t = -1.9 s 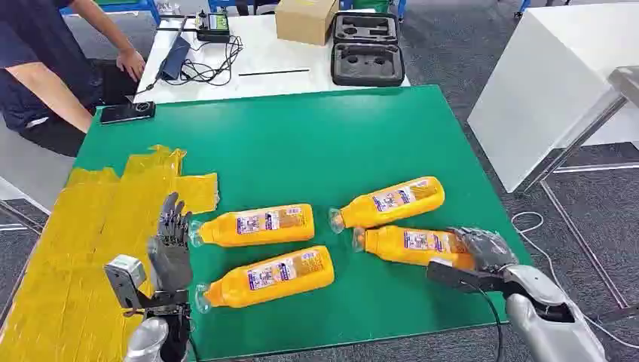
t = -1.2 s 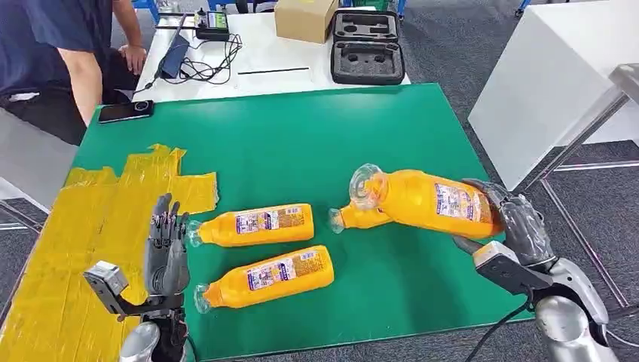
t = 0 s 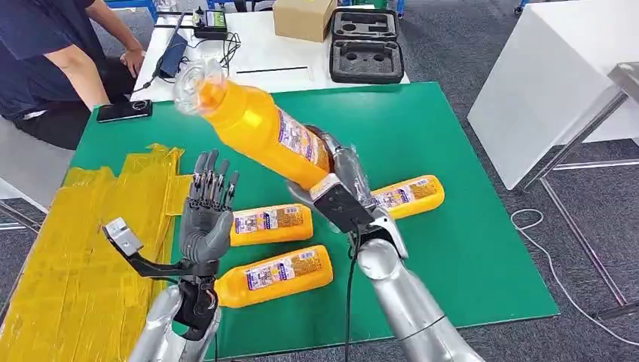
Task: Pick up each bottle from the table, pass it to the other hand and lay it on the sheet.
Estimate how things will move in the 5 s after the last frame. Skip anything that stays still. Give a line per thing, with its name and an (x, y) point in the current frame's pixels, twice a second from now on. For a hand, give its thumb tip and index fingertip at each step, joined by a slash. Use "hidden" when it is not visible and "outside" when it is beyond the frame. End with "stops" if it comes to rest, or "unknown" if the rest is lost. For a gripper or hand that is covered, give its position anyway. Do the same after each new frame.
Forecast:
orange bottle: (262, 132) (202, 165) (178, 187) (167, 201) (161, 208) (160, 211) (145, 216) (132, 212) (150, 219) (155, 217) (163, 220)
left robot hand: (227, 214)/(214, 152) (216, 212)/(195, 159) (207, 210)/(182, 154) (201, 211)/(173, 157) (196, 216)/(169, 174) (196, 219)/(169, 179) (186, 223)/(153, 183) (157, 230)/(142, 180) (165, 236)/(170, 191) (168, 234)/(178, 191) (168, 240)/(178, 187)
right robot hand: (292, 186)/(308, 128) (246, 219)/(255, 160) (230, 229)/(234, 178) (223, 235)/(223, 190) (217, 241)/(218, 196) (220, 250)/(216, 197) (238, 256)/(244, 185) (318, 243)/(294, 171) (340, 227)/(307, 157) (339, 222)/(308, 152) (339, 219)/(309, 150)
human hand on the right: (123, 61)/(135, 76) (123, 61)/(135, 76) (122, 61)/(134, 76) (121, 62)/(134, 75) (118, 64)/(134, 73) (136, 51)/(151, 53) (142, 50)/(158, 47) (142, 51)/(157, 48) (142, 50)/(158, 47) (143, 50)/(165, 39) (144, 51)/(164, 41)

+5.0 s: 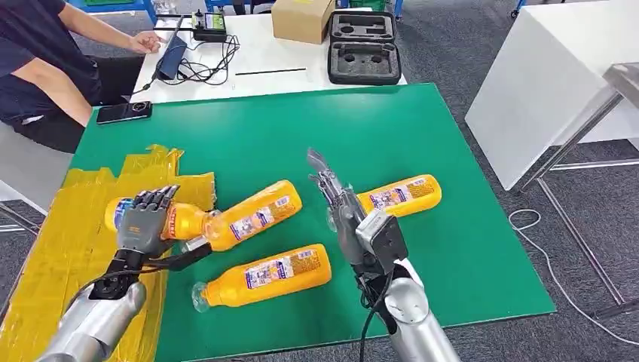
orange bottle: (163, 220) (155, 231) (105, 222) (97, 232) stops
orange bottle: (249, 218) (235, 205) stops
left robot hand: (168, 240)/(178, 187) (160, 252)/(164, 197) (137, 229)/(77, 190) (93, 241)/(25, 207) (89, 245)/(21, 212) (59, 249)/(5, 244) (2, 272)/(0, 286) (0, 291)/(0, 304) (2, 259)/(0, 273) (4, 226)/(0, 241) (2, 208)/(0, 228)
right robot hand: (339, 219)/(309, 150) (334, 218)/(303, 155) (302, 232)/(282, 179) (287, 291)/(297, 223) (289, 318)/(301, 241) (295, 320)/(304, 241) (291, 310)/(303, 236) (291, 289)/(302, 224) (290, 288)/(301, 231) (289, 286)/(299, 238) (287, 282)/(300, 235)
human hand on the right: (144, 51)/(164, 41) (138, 60)/(151, 56) (138, 54)/(152, 52) (137, 58)/(152, 56) (140, 55)/(155, 53) (142, 55)/(157, 53) (140, 55)/(156, 52) (135, 63)/(149, 61) (128, 64)/(140, 66) (121, 65)/(131, 71) (89, 65)/(97, 73)

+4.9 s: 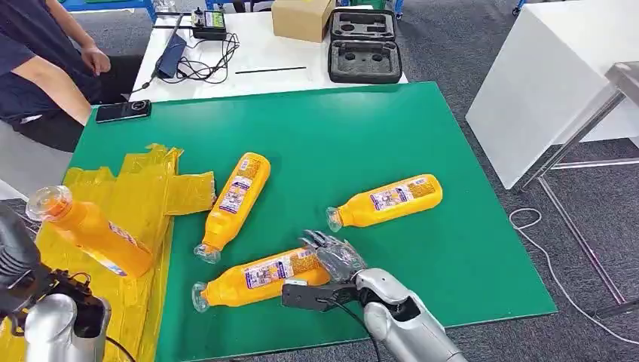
orange bottle: (95, 235) (95, 235) (95, 235) (95, 235) (97, 235) (100, 234) (99, 234) (95, 235) (103, 189) (112, 132) (122, 75)
orange bottle: (268, 277) (268, 277) (268, 277) (266, 277) (266, 274) (272, 270) (290, 265) (315, 257) (333, 242) (350, 227) (367, 211)
left robot hand: (2, 208)/(0, 228) (3, 209)/(0, 228) (11, 201)/(0, 216) (18, 197)/(0, 209) (9, 207)/(0, 223) (0, 229)/(0, 245) (0, 247)/(0, 261) (0, 251)/(0, 264) (17, 234)/(9, 220) (37, 211)/(21, 163) (58, 189)/(32, 106)
right robot hand: (288, 283)/(301, 236) (285, 280)/(298, 232) (270, 284)/(284, 235) (253, 295)/(264, 245) (248, 297)/(260, 250) (255, 294)/(268, 249) (281, 290)/(291, 243) (327, 287)/(327, 233) (345, 275)/(349, 220) (356, 261)/(368, 206) (367, 247)/(386, 192)
human hand on the left: outside outside outside outside outside outside outside (124, 209)/(88, 259) (123, 173)/(103, 214) (121, 127)/(122, 157) (120, 82)/(141, 101)
human hand on the right: (91, 66)/(99, 74) (84, 60)/(91, 68) (79, 57)/(86, 64) (74, 52)/(84, 58) (75, 55)/(86, 61) (81, 61)/(91, 68) (84, 62)/(94, 69) (86, 65)/(95, 72) (85, 64)/(95, 71) (83, 62)/(93, 69) (82, 60)/(92, 67)

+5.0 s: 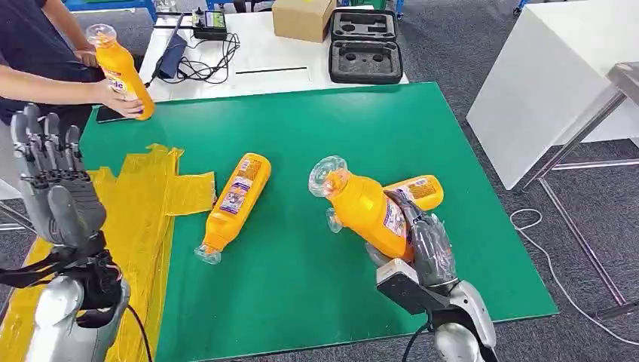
orange bottle: (122, 75) (135, 76) (145, 77) stops
orange bottle: (367, 211) (336, 173) (309, 141) (308, 133) (262, 134) (208, 172) (192, 186) (186, 193) (188, 199) (193, 193) (199, 186)
left robot hand: (58, 189)/(32, 106) (123, 187)/(92, 113) (177, 186)/(143, 119) (194, 185)/(170, 116) (208, 177)/(185, 109) (198, 181)/(168, 118) (188, 187)/(155, 123) (179, 193)/(146, 126) (167, 205)/(142, 141) (175, 207)/(162, 146) (183, 196)/(171, 138)
right robot hand: (367, 247)/(386, 192) (342, 212)/(358, 152) (320, 182)/(334, 120) (320, 174)/(335, 114) (279, 174)/(288, 115) (231, 203)/(233, 149) (215, 217)/(215, 162) (207, 226)/(206, 168) (209, 230)/(197, 170) (214, 224)/(200, 163) (217, 218)/(206, 157)
human hand on the left: (120, 82)/(141, 101) (125, 79)/(137, 99) (114, 67)/(120, 84) outside outside outside outside outside outside outside outside

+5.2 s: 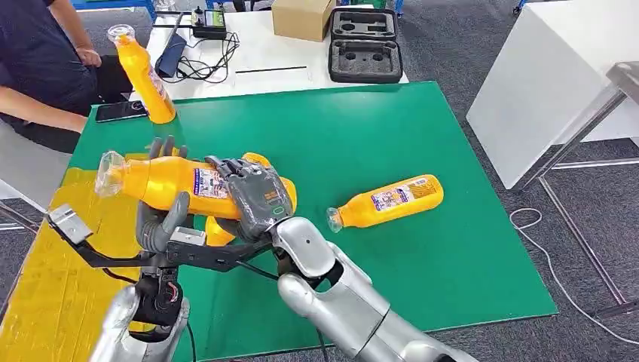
orange bottle: (199, 186) (184, 186) (172, 186) (147, 188) (123, 190) (79, 193) (98, 194) (131, 221) (147, 238) (140, 232) (135, 233)
left robot hand: (184, 194)/(171, 137) (191, 188)/(161, 133) (179, 186)/(148, 140) (162, 185)/(125, 142) (145, 184)/(102, 144) (116, 184)/(56, 148) (131, 206)/(118, 151) (157, 236)/(162, 185) (168, 254)/(175, 208) (160, 255)/(158, 206) (156, 241)/(149, 196)
right robot hand: (216, 219)/(206, 158) (203, 219)/(190, 156) (201, 220)/(189, 157) (212, 227)/(208, 164) (223, 235)/(227, 172) (266, 216)/(274, 158) (297, 206)/(305, 151) (293, 204)/(298, 148) (284, 205)/(286, 148) (280, 207)/(281, 151) (290, 215)/(293, 160)

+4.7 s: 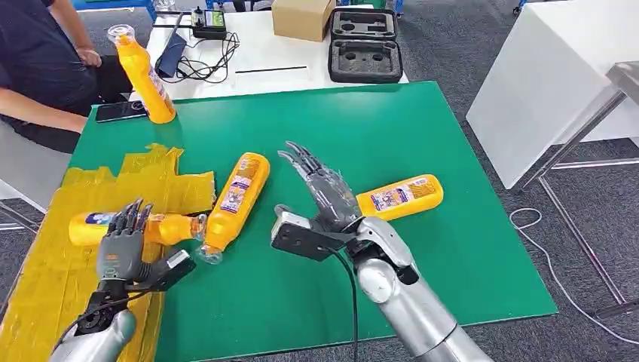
orange bottle: (137, 229) (134, 235) (132, 239) (133, 239) (120, 231) (123, 178) (126, 124) (128, 103) stops
left robot hand: (157, 255)/(151, 205) (156, 233)/(147, 190) (145, 224)/(143, 182) (121, 238)/(138, 184) (103, 252)/(123, 195) (104, 239)/(126, 182) (106, 225)/(129, 169) (112, 216)/(136, 160) (121, 209)/(145, 153) (131, 202)/(154, 148) (133, 205)/(157, 151)
right robot hand: (279, 208)/(279, 153) (297, 219)/(303, 164) (324, 229)/(335, 172) (362, 237)/(379, 176) (430, 246)/(442, 189) (418, 229)/(432, 179) (406, 212)/(421, 170) (412, 213)/(427, 176) (429, 226)/(444, 191) (444, 235)/(459, 201) (461, 217)/(477, 173)
human hand on the left: outside outside outside (108, 167)/(105, 183) (113, 202)/(98, 240) (116, 164)/(112, 196) (119, 125)/(125, 152) outside outside outside outside

